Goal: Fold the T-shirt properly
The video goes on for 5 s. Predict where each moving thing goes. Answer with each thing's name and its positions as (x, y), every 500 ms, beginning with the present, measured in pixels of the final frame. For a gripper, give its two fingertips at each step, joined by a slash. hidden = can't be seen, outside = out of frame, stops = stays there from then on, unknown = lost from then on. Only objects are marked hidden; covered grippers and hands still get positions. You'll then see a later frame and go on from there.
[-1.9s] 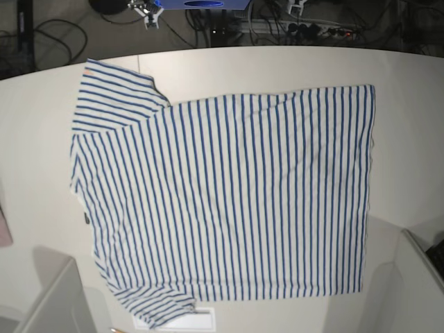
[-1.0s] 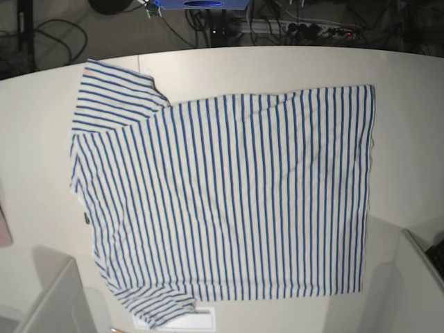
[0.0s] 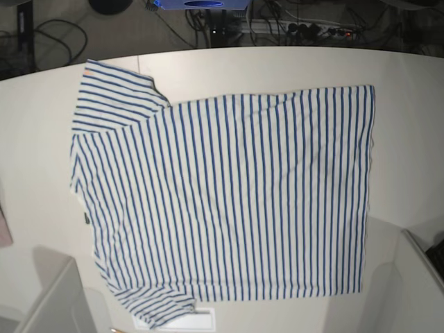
robot's left gripper: outside outside (366, 38)/(366, 38) (383, 61)/(383, 61) (386, 84)/(359, 88) (425, 94)/(402, 101) (417, 95)/(393, 104) (399, 91)/(378, 101) (378, 94)/(359, 105) (362, 99)/(347, 110) (356, 102)/(356, 102)
robot's right gripper: outside (100, 9)/(100, 9) (69, 80)/(69, 80) (51, 107)/(34, 105) (74, 124)/(54, 117) (88, 120)/(72, 111) (97, 116)/(83, 109) (94, 106)/(93, 106) stops

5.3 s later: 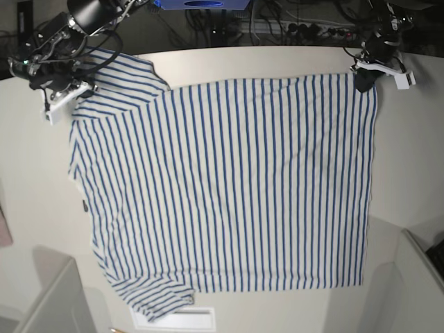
blue and white striped T-shirt: (219, 181) (218, 172) (215, 169) (215, 175) (215, 183) (216, 188) (217, 193) (218, 197) (218, 201) (218, 204) (218, 207)
robot's left gripper: (362, 91)/(361, 92) (367, 89)/(366, 89) (362, 102)/(360, 103) (365, 116)/(364, 116) (366, 131)/(364, 131) (367, 131)/(366, 131) (369, 138)/(367, 139) (372, 148)/(371, 148) (373, 151)/(372, 151) (377, 159)/(376, 159) (378, 168)/(377, 168)
robot's right gripper: (88, 95)/(88, 95) (80, 82)/(80, 82) (74, 112)/(74, 112) (74, 123)/(74, 123) (83, 129)/(82, 129) (83, 146)/(82, 146) (83, 164)/(83, 164) (95, 171)/(95, 171) (93, 183)/(92, 183) (98, 191)/(98, 191) (92, 202)/(92, 202)

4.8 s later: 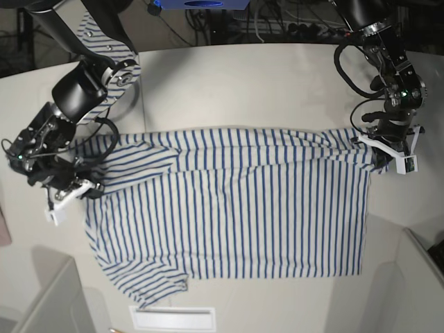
robot's left gripper: (378, 166)/(377, 166) (375, 174)/(374, 175) (371, 186)/(370, 186) (368, 193)/(367, 193) (376, 190)/(364, 191) (402, 172)/(373, 179) (402, 136)/(378, 148) (385, 129)/(365, 141) (380, 138)/(362, 153) (370, 146)/(364, 151) (368, 150)/(366, 151)
robot's right gripper: (97, 199)/(97, 199) (105, 206)/(105, 206) (99, 214)/(99, 214) (104, 214)/(104, 214) (108, 216)/(96, 211) (80, 197)/(71, 192) (63, 166)/(53, 154) (69, 147)/(63, 132) (79, 160)/(72, 146) (79, 165)/(74, 151) (73, 156)/(73, 154)

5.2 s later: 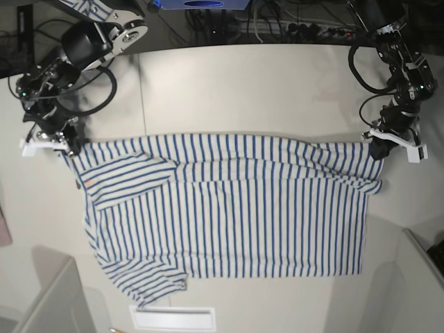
blue and white striped T-shirt: (219, 210) (219, 196) (222, 177) (225, 164) (227, 151) (227, 145) (226, 144) stops
robot's left gripper: (376, 158)/(374, 158) (383, 153)/(382, 153) (386, 120)/(384, 121) (393, 108)/(392, 108) (394, 94)/(392, 94) (393, 86)/(391, 86) (399, 83)/(387, 85) (437, 89)/(415, 95) (408, 154)/(382, 152) (397, 171)/(370, 168) (396, 163)/(370, 160)
robot's right gripper: (69, 156)/(69, 155) (52, 159)/(51, 157) (64, 126)/(63, 124) (69, 109)/(69, 108) (73, 88)/(72, 87) (73, 83)/(73, 81) (75, 83)/(72, 77) (51, 100)/(43, 86) (80, 194)/(69, 183) (91, 246)/(79, 232) (113, 233)/(98, 222)

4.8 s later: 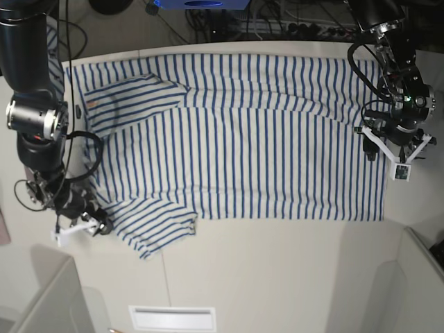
robot's left gripper: (396, 162)/(370, 159) (397, 162)/(371, 160) (396, 189)/(372, 189) (398, 214)/(373, 217) (394, 220)/(370, 224) (398, 218)/(379, 222) (397, 213)/(366, 220) (390, 213)/(358, 220) (370, 218)/(361, 220) (367, 220)/(366, 220) (368, 223)/(367, 223)
robot's right gripper: (104, 234)/(91, 222) (126, 233)/(110, 225) (118, 225)/(117, 224) (119, 224)/(118, 224) (119, 225)/(118, 225) (119, 225)/(118, 225) (119, 225)/(118, 225) (119, 225)/(118, 225) (119, 225)/(118, 225) (117, 232)/(117, 232) (119, 232)/(118, 232)

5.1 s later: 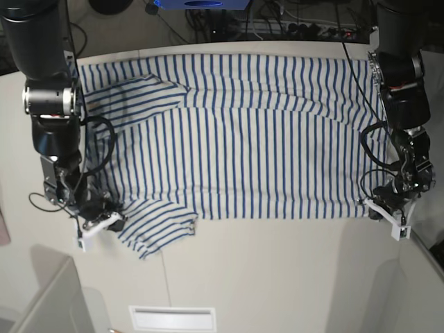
blue and white striped T-shirt: (228, 141) (228, 140) (229, 140) (226, 133) (226, 124) (227, 117) (227, 113) (225, 109) (226, 104) (228, 101) (229, 101)
robot's left gripper: (371, 218)/(370, 218) (383, 218)/(382, 218) (381, 209)/(380, 209) (386, 195)/(384, 195) (383, 182)/(381, 182) (394, 175)/(392, 175) (398, 164)/(396, 163) (395, 154)/(393, 153) (407, 128)/(406, 128) (403, 113)/(401, 113) (401, 110)/(398, 109)
robot's right gripper: (118, 232)/(117, 232) (115, 233)/(115, 233) (104, 231)/(103, 231) (90, 221)/(90, 220) (77, 195)/(77, 194) (78, 182)/(77, 182) (86, 173)/(85, 173) (70, 159)/(69, 159) (80, 136)/(79, 136) (83, 124)/(83, 124) (86, 121)/(86, 121)

